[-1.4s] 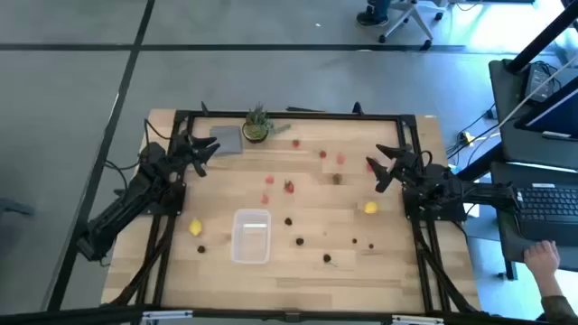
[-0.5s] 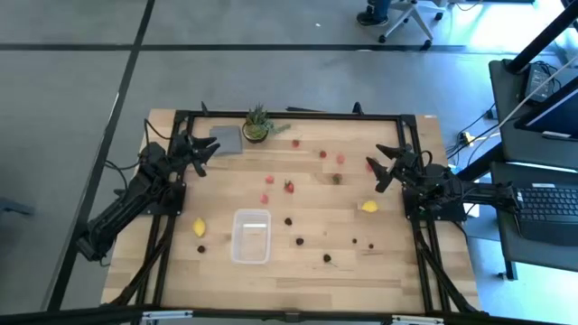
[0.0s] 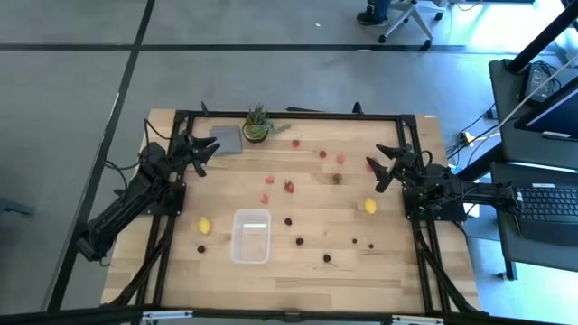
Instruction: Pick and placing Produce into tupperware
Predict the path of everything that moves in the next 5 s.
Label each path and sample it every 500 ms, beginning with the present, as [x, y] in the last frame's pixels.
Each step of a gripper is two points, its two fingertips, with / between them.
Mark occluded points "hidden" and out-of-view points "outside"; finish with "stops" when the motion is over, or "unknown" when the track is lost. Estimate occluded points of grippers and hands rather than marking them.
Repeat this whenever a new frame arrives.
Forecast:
robot's left gripper: [217, 139]/[219, 144] [217, 139]/[219, 144] [217, 139]/[219, 144] [217, 139]/[219, 144] [216, 138]/[219, 143] [214, 136]/[217, 140] [213, 134]/[218, 141] [213, 134]/[220, 146] [198, 125]/[206, 139] [171, 152]/[190, 153] [186, 168]/[206, 172]

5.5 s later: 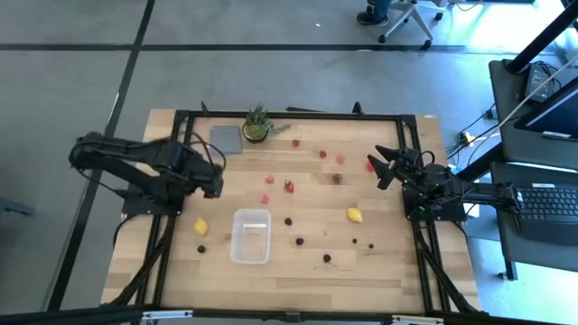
yellow lemon: [201, 227] [203, 226] [203, 226] [202, 227] [202, 227] [202, 227] [205, 228] [208, 229] [210, 227] [225, 218] [234, 212]
yellow lemon: [355, 215] [349, 223] [344, 233] [342, 248] [345, 265] [348, 283] [357, 294] [366, 305] [369, 311] stops
robot's left gripper: [187, 193]/[208, 196] [180, 208]/[202, 211] [191, 222]/[211, 223] [190, 226]/[210, 226] [189, 231]/[209, 231] [194, 231]/[209, 231] [196, 230]/[208, 231] [211, 236]/[221, 238] [210, 231]/[219, 232] [219, 225]/[226, 223] [246, 219]/[250, 220]

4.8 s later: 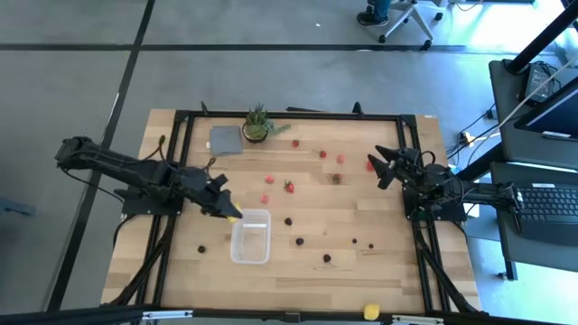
yellow lemon: [234, 212] hidden hidden hidden hidden hidden hidden hidden [254, 247] [250, 250] [245, 252]
robot's left gripper: [238, 218]/[242, 216] [258, 220]/[261, 226] [255, 225]/[259, 235] [253, 228]/[256, 239] [253, 228]/[256, 239] [252, 230]/[256, 241] [252, 230]/[256, 241] [252, 229]/[256, 241] [250, 227]/[254, 240] [213, 224]/[227, 228] [196, 246]/[211, 246]

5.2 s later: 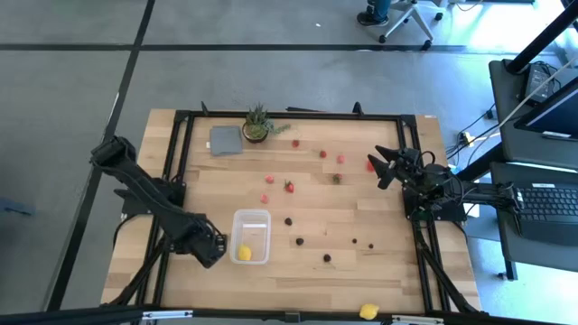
robot's left gripper: [194, 250]/[210, 250] [194, 249]/[209, 249] [194, 247]/[209, 248] [194, 248]/[209, 249] [196, 248]/[206, 249] [198, 249]/[205, 249] [204, 251]/[210, 252] [233, 228]/[237, 229] [253, 227]/[256, 229] [254, 228]/[259, 230] [258, 221]/[264, 223]

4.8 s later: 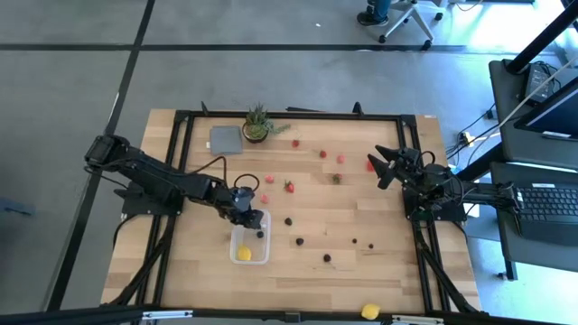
robot's left gripper: [254, 225]/[260, 227] [266, 192]/[270, 197] [245, 169]/[250, 176] [245, 169]/[250, 176] [246, 169]/[251, 183] [249, 167]/[249, 183] [256, 176]/[248, 186] [264, 185]/[254, 193] [265, 195]/[255, 202] stops
robot's right gripper: [368, 155]/[376, 146] [370, 160]/[375, 146] [365, 155]/[370, 140] [342, 162]/[349, 150] [332, 169]/[339, 158] stops

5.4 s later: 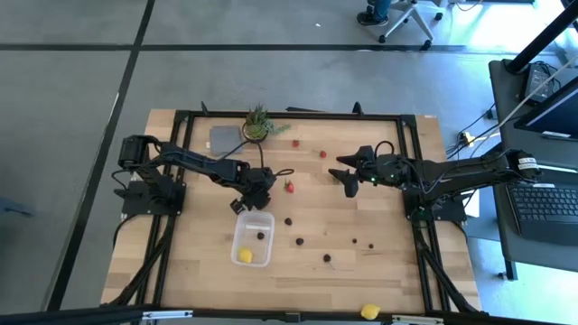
robot's left gripper: [266, 197]/[261, 202] [264, 196]/[261, 200] [260, 185]/[258, 189] [266, 215]/[263, 221] [260, 230]/[258, 235] [260, 231]/[258, 238] [253, 217]/[248, 232] [255, 184]/[248, 201] [263, 165]/[255, 179] [274, 173]/[266, 185] [270, 172]/[265, 183]

